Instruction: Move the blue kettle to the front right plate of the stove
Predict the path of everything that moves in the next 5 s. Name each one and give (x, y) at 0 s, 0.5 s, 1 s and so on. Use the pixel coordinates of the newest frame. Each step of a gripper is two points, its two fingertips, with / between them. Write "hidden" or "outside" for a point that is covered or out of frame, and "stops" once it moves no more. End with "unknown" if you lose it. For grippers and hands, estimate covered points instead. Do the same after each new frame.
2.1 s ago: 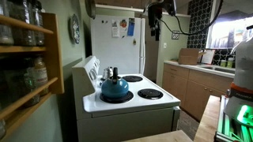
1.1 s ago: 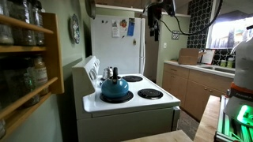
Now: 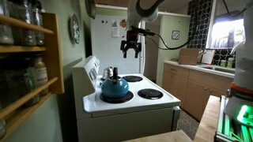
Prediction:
blue kettle: (115, 86) (115, 86) (115, 86) (115, 86) (115, 86) (115, 86) (115, 85) (114, 78) (119, 72) (123, 68) (129, 64)
gripper: (136, 58)/(126, 58) (127, 64)/(116, 63) (124, 67)/(112, 65) (122, 69)/(110, 68) (119, 71)/(110, 70) (116, 73)/(113, 72) (115, 73)/(114, 73) (114, 67)/(113, 67) (119, 61)/(118, 61) (123, 57)/(122, 57) (129, 54)/(128, 54)

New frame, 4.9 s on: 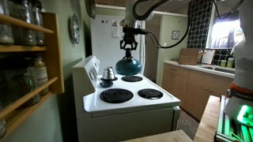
blue kettle: (128, 65) (132, 63) (133, 64) (133, 64) (134, 66) (133, 72) (131, 72) (130, 72) (130, 72) (131, 71) (132, 72)
gripper: (128, 54)/(127, 54) (133, 53)/(132, 53) (134, 55)/(134, 54) (134, 54)/(133, 54) (134, 58)/(134, 58) (133, 64)/(133, 64) (132, 63)/(131, 63) (131, 64)/(130, 64) (131, 64)/(130, 64) (132, 63)/(131, 63) (133, 63)/(133, 63)

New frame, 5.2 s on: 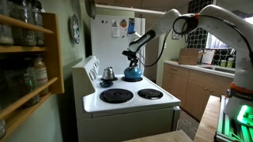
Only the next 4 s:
gripper: (133, 64)/(133, 63) (134, 64)/(134, 64) (135, 65)/(134, 65) (134, 65)/(133, 65) (133, 65)/(133, 64) (135, 62)/(130, 61) (140, 59)/(132, 59) (139, 54)/(131, 55) (134, 51)/(125, 50)

